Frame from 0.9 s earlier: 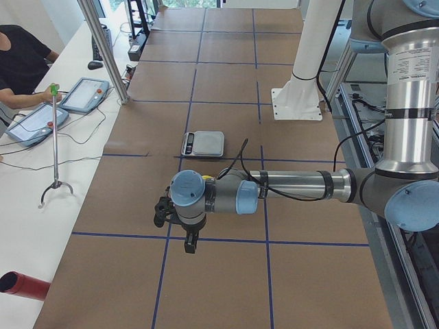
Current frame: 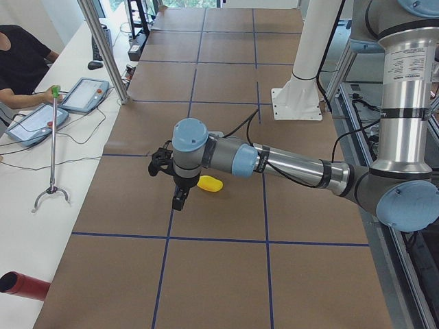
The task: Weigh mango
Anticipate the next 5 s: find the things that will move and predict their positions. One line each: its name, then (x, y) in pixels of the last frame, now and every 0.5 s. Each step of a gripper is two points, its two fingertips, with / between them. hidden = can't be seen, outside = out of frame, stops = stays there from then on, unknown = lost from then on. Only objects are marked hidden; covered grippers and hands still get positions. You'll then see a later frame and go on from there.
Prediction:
yellow mango: (210, 183) (210, 183) (210, 183) (210, 183) (209, 182) (203, 169) (198, 148) (202, 124) (205, 111) (203, 122) (201, 133)
black robot gripper: (177, 210)/(179, 202) (186, 195)/(187, 188) (195, 186)/(197, 178) (205, 190)/(206, 180) (205, 189)/(206, 179) (199, 175)/(200, 166) (194, 155)/(195, 146) (199, 131)/(200, 123) (203, 117)/(203, 109) (201, 128)/(202, 120) (200, 139)/(200, 130)

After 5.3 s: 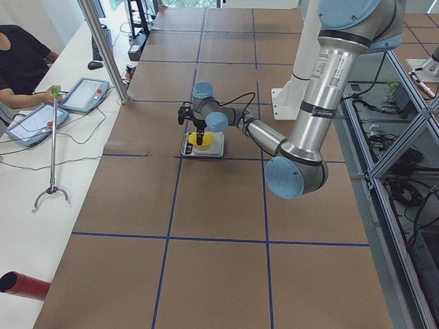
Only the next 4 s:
black robot gripper: (199, 145)/(200, 136) (195, 134)/(196, 126) (187, 133)/(189, 126) (173, 162)/(175, 154) (176, 209)/(178, 200) (179, 250)/(181, 239) (180, 251)/(182, 241) stops

